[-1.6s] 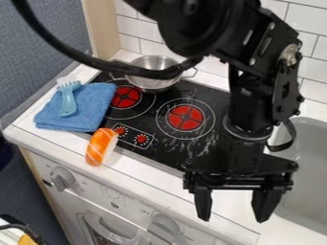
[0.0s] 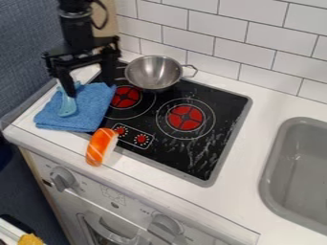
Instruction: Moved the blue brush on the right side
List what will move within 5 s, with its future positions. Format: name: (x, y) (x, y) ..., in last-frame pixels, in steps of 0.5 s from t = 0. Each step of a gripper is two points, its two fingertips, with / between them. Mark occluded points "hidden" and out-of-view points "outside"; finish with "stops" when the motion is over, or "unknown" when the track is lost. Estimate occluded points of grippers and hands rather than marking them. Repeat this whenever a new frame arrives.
blue brush: (68, 96) (68, 96) (68, 96) (68, 95) (68, 95) (64, 91) (66, 82) (84, 73) (143, 85) (214, 107) (243, 120)
black robot gripper: (73, 97)/(109, 85) (63, 98)/(99, 88) (54, 98)/(89, 90) (53, 99)/(84, 93) (58, 100)/(83, 95) (56, 97)/(76, 94) (59, 91)/(76, 88) (76, 82)/(93, 80) (133, 92)/(152, 93) (204, 112)/(223, 115) (233, 125)/(251, 128)

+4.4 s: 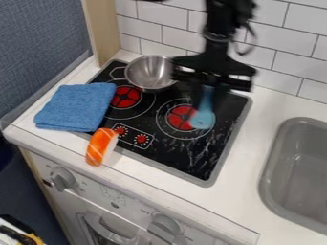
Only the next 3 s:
blue brush: (206, 103) (240, 119) (252, 123) stops
black robot gripper: (196, 108)/(215, 111) (231, 124)/(249, 128) (242, 128)/(260, 131) (237, 128)/(270, 132) (235, 127)/(275, 133) (209, 98)/(250, 105) (183, 82)/(225, 88)

